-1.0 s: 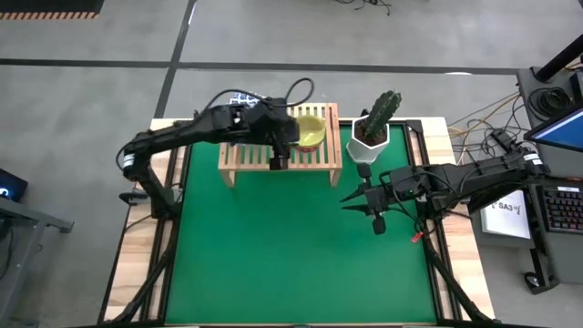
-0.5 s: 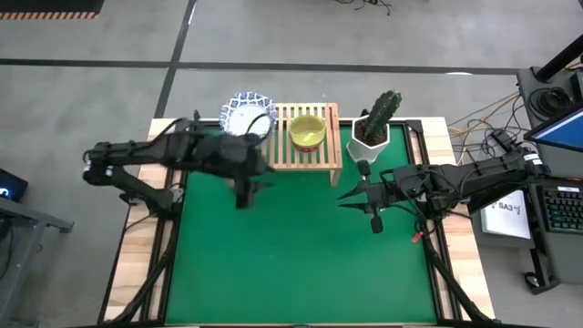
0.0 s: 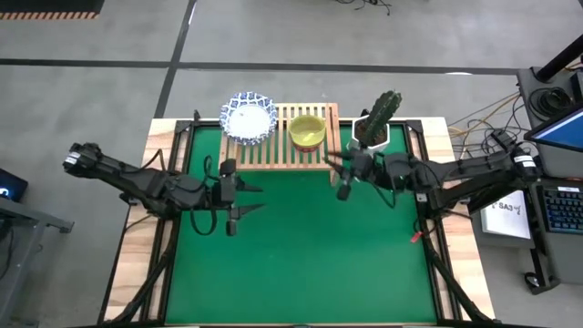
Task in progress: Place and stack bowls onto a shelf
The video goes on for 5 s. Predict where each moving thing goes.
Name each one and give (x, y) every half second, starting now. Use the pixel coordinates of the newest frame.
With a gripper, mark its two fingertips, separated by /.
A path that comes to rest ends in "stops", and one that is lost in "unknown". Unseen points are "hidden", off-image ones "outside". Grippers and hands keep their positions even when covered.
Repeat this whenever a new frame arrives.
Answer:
robot's left gripper: (265, 190)/(265, 202) (265, 190)/(266, 202) (261, 197)/(261, 209) (236, 197)/(236, 206) (221, 189)/(221, 191) (229, 197)/(229, 197) (229, 195)/(229, 195) (228, 193)/(228, 193) (227, 183)/(227, 183) stops
robot's right gripper: (323, 159)/(324, 155) (306, 128)/(306, 128) (303, 134)/(303, 134) (323, 181)/(323, 181) (339, 178)/(339, 178) (350, 177)/(350, 177) (359, 175)/(359, 175) (368, 172)/(368, 172) stops

